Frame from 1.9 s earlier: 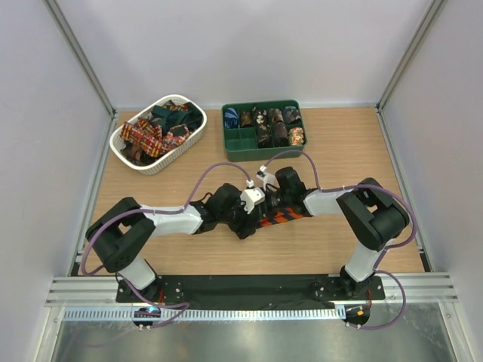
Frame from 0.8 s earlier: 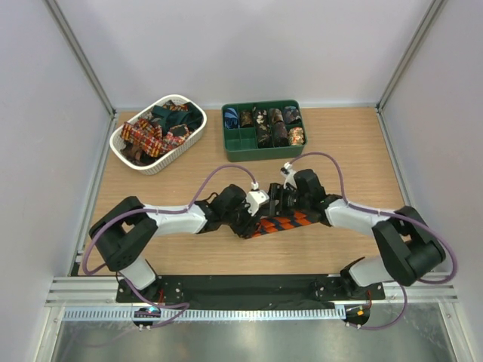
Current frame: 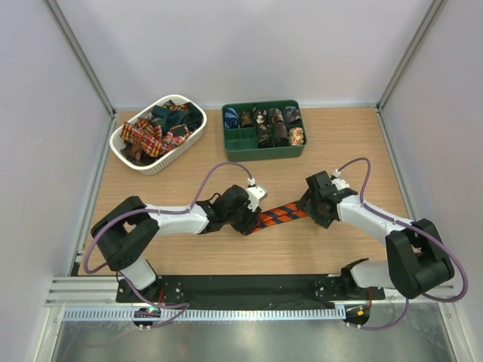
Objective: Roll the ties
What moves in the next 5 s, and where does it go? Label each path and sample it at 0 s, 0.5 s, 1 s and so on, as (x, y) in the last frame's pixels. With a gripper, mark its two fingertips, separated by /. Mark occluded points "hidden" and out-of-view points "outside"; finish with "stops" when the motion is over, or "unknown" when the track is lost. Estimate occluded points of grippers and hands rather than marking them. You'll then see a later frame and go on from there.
orange and navy striped tie: (281, 215) (280, 214) (281, 211) (288, 204) (293, 199) (294, 196) (292, 197) (292, 198) (288, 199) (285, 200) (283, 202)
robot's left gripper: (247, 220)/(253, 226) (248, 221)/(254, 227) (250, 222)/(256, 229) (258, 221)/(263, 228) (266, 217)/(271, 224) (266, 217)/(272, 223) (265, 216)/(271, 222) (264, 216)/(270, 222) (260, 218)/(266, 224) (256, 219)/(262, 225) (254, 220)/(261, 226)
robot's right gripper: (300, 209)/(316, 221) (305, 200)/(316, 208) (310, 197)/(310, 197) (313, 189)/(314, 189) (319, 182)/(320, 182) (317, 172)/(333, 182) (319, 176)/(335, 183) (298, 198)/(311, 199) (274, 226)/(282, 221) (246, 252)/(252, 243) (237, 242)/(242, 228)

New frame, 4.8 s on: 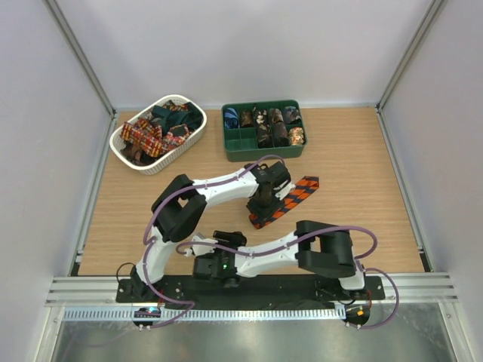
orange and navy striped tie: (284, 201) (280, 204) (280, 204) (279, 204) (278, 201) (278, 199) (277, 202) (274, 207) (268, 214) (265, 218) (264, 219)
robot's left gripper: (255, 220)/(261, 226) (249, 224)/(255, 230) (248, 226)/(254, 232) (247, 225)/(255, 233) (245, 220)/(258, 234) (251, 204)/(266, 219) (251, 176)/(269, 190) (219, 150)/(246, 158) (189, 153)/(216, 149) (184, 168)/(210, 164) (203, 186)/(225, 191)
robot's right gripper: (234, 245)/(239, 231) (245, 232)/(248, 218) (248, 228)/(250, 218) (249, 226)/(251, 220) (249, 226)/(251, 220) (249, 227)/(251, 221) (249, 230)/(251, 224) (242, 234)/(247, 227) (241, 231)/(247, 225) (241, 229)/(246, 225) (243, 225)/(248, 224)

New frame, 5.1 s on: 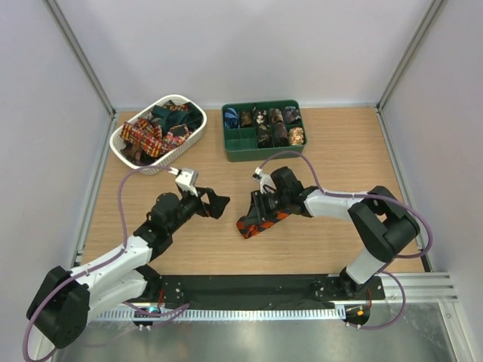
orange and navy striped tie: (264, 219) (265, 219) (265, 219) (268, 219) (270, 220) (272, 221) (271, 219) (267, 211) (264, 197) (263, 191) (263, 189)
robot's left gripper: (208, 189)/(229, 197) (242, 209)/(254, 232) (243, 210)/(253, 233) (246, 216)/(255, 234) (251, 222)/(255, 233) (254, 222)/(258, 231) (254, 222)/(258, 231) (252, 219)/(257, 227) (249, 205)/(256, 211) (249, 202)/(257, 206) (249, 202)/(257, 206)
robot's right gripper: (244, 225)/(249, 224) (247, 224)/(249, 224) (247, 224)/(249, 224) (247, 224)/(250, 224) (248, 222)/(251, 222) (259, 218)/(268, 219) (285, 216)/(292, 218) (283, 204)/(287, 205) (276, 183)/(279, 185) (272, 174)/(279, 177) (291, 181)/(303, 184)

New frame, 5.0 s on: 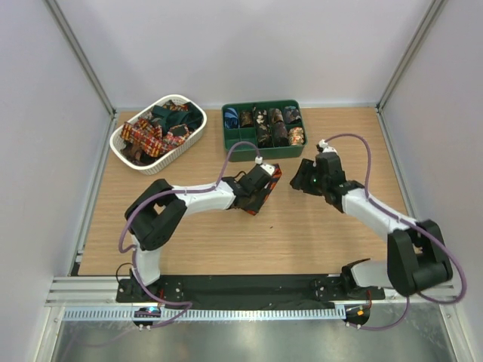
robot's left gripper: (248, 202)/(257, 206) (248, 203)/(256, 207) (246, 204)/(255, 208) (246, 204)/(255, 208) (246, 205)/(255, 209) (246, 209)/(255, 214) (245, 211)/(254, 215) stops
robot's right gripper: (291, 183)/(304, 186) (272, 212)/(283, 207) (245, 247)/(253, 234) (235, 240)/(238, 223) (243, 226)/(244, 208) (244, 218)/(244, 203) (245, 214)/(246, 201) (245, 211)/(246, 205) (245, 212)/(246, 206) (245, 215)/(247, 204) (247, 214)/(249, 202)

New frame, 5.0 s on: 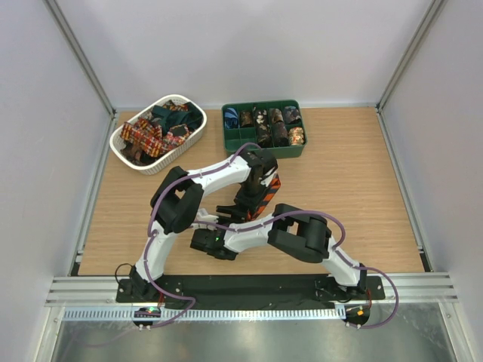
orange and navy striped tie: (262, 196) (263, 196) (264, 197) (265, 197) (264, 198) (263, 201) (261, 206) (263, 209) (264, 211) stops
robot's left gripper: (245, 214)/(252, 218) (246, 214)/(253, 218) (242, 211)/(255, 219) (243, 202)/(258, 213) (248, 185)/(264, 197) (213, 150)/(237, 157) (180, 158)/(209, 156) (176, 166)/(204, 161) (209, 173)/(232, 181) (237, 192)/(254, 212) (248, 202)/(261, 223)
robot's right gripper: (247, 214)/(249, 202) (248, 212)/(249, 207) (249, 213)/(250, 207) (249, 214)/(250, 208) (249, 214)/(250, 208) (245, 217)/(248, 211) (246, 219)/(251, 213) (249, 215)/(255, 211) stops

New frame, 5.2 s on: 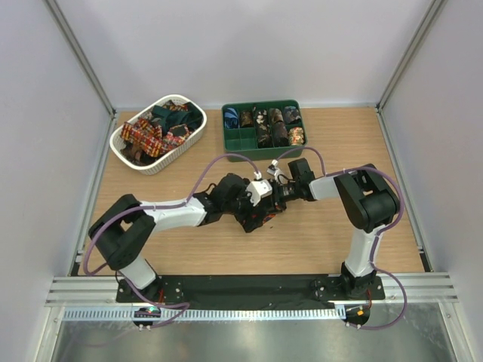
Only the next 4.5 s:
orange and navy striped tie: (265, 213) (263, 212) (262, 212) (262, 212) (261, 211) (259, 209) (259, 206) (259, 203) stops
robot's left gripper: (250, 203)/(262, 224) (254, 207)/(264, 223) (257, 211)/(264, 220) (257, 210)/(264, 218) (257, 210)/(264, 218) (256, 210)/(263, 217) (256, 199)/(263, 206) stops
robot's right gripper: (254, 213)/(257, 215) (254, 213)/(257, 215) (255, 210)/(259, 212) (271, 200)/(280, 203) (272, 203)/(280, 204) (273, 200)/(273, 200) (271, 187)/(272, 187) (295, 189)/(302, 191) (283, 207)/(291, 205) (251, 239)/(258, 231)

